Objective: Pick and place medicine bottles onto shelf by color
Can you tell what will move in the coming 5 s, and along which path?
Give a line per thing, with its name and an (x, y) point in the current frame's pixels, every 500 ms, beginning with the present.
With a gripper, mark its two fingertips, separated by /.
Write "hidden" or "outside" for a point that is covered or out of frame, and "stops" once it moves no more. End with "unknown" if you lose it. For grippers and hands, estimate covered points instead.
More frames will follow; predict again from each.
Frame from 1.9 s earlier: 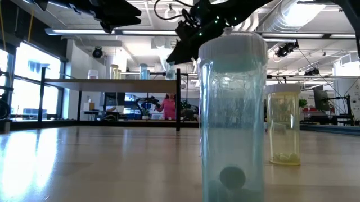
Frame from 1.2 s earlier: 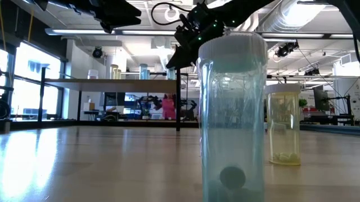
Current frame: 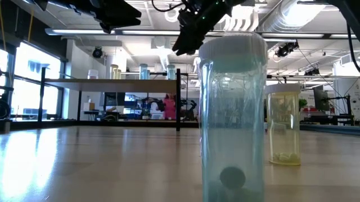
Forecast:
robot's left gripper: (141, 23)/(142, 16) (140, 27)/(140, 21) (138, 32)/(138, 27) (138, 33)/(138, 27) (137, 33)/(138, 28) (136, 36)/(136, 32) stops
robot's right gripper: (173, 49)/(176, 54) (201, 58)/(203, 63) (224, 66)/(225, 69) (274, 68)/(272, 72) (323, 49)/(323, 57) outside outside outside outside outside outside

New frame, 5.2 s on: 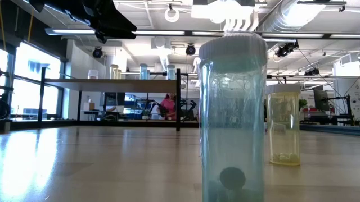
clear medicine bottle with white cap: hidden hidden hidden hidden (311, 88) (244, 55) (213, 43) (200, 44) (197, 43) stops
robot's left gripper: (136, 37)/(137, 31) (136, 37)/(137, 31) (136, 37)/(137, 31) (136, 37)/(137, 31) (136, 38)/(137, 32) (148, 43)/(147, 36) (168, 45)/(168, 38) (185, 39)/(186, 29) (196, 45)/(198, 35) (195, 48)/(197, 40) (195, 48)/(196, 43)
robot's right gripper: outside outside outside outside (303, 86)/(300, 89) (233, 54)/(234, 61) (208, 28)/(209, 36) (201, 33)/(202, 41) (200, 32)/(201, 40) stops

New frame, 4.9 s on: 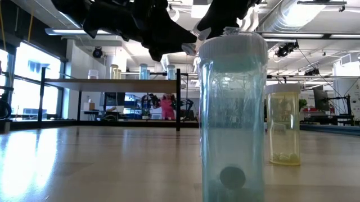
clear medicine bottle with white cap: (196, 41) (195, 41) (191, 38) (153, 38) (120, 37) (110, 34) (101, 32) (96, 35) (91, 40) (86, 47) (80, 53)
robot's left gripper: (195, 48)/(196, 43) (194, 49)/(195, 44) (189, 45)/(192, 42) (153, 48)/(159, 46) (116, 51)/(124, 49) (105, 52)/(112, 50) (101, 32)/(107, 31) (94, 39)/(102, 39) (85, 39)/(92, 39) (80, 50)/(87, 50) (77, 57)/(85, 58)
robot's right gripper: (198, 31)/(199, 38) (199, 28)/(200, 38) outside outside outside/(214, 3) outside/(214, 4) outside/(215, 5) outside/(215, 5) outside/(215, 5) outside/(214, 4) outside/(213, 3)

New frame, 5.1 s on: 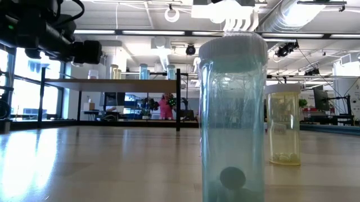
clear medicine bottle with white cap: (79, 54) (81, 39) (84, 24) (85, 15) hidden hidden hidden hidden hidden hidden (113, 6)
robot's left gripper: (76, 58)/(84, 59) (77, 54)/(85, 55) (82, 35)/(90, 37) (84, 6)/(91, 7) (88, 2)/(95, 2) outside outside outside outside outside (114, 10)/(119, 8)
robot's right gripper: outside/(213, 3) outside/(211, 1) outside/(211, 1) outside/(211, 1) outside/(212, 2) (215, 1)/(215, 5) (214, 13)/(216, 14) (220, 22)/(221, 24) (222, 23)/(223, 25) stops

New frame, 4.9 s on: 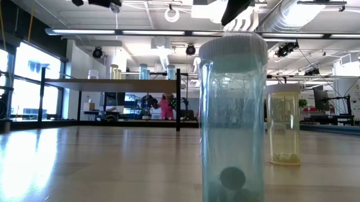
clear medicine bottle with white cap: (115, 2) (105, 22) (93, 37) (85, 47) (87, 59) (84, 67) (85, 67) (85, 67) (85, 63) (85, 55) (89, 34)
robot's left gripper: (115, 6)/(121, 5) (105, 29)/(111, 28) (92, 41)/(99, 41) (82, 51)/(90, 51) (85, 64)/(92, 65) (80, 74)/(87, 75) (79, 79)/(90, 80) (79, 80)/(91, 80) (85, 74)/(93, 75) (87, 66)/(94, 66) (98, 43)/(104, 42)
robot's right gripper: (222, 23)/(223, 26) (225, 30)/(226, 32) (224, 29)/(224, 31) (224, 29)/(224, 31) (223, 29)/(224, 30) (223, 29)/(224, 30) (223, 29)/(224, 30) (223, 29)/(224, 30) (223, 29)/(224, 30) (221, 28)/(223, 30) (210, 20)/(212, 22)

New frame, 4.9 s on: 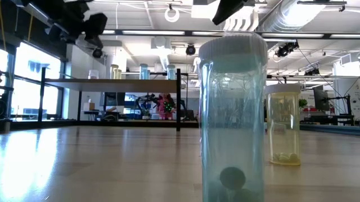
clear medicine bottle with white cap: (88, 38) (94, 19) (101, 16) (108, 13) (118, 8) (128, 3) (132, 1) (132, 1) (131, 3) (137, 8) (146, 4)
robot's left gripper: (95, 48)/(102, 47) (112, 26)/(114, 21) (121, 21)/(121, 15) (127, 20)/(127, 11) (141, 14)/(139, 2) (153, 7)/outside (154, 1)/outside (154, 2)/outside (155, 6)/outside (151, 10)/outside (138, 7)/outside
robot's right gripper: (213, 22)/(215, 24) (189, 22)/(192, 26) (163, 32)/(162, 34) (150, 10)/(146, 8) outside outside outside outside outside (146, 4)/(144, 2) (154, 2)/(153, 0)

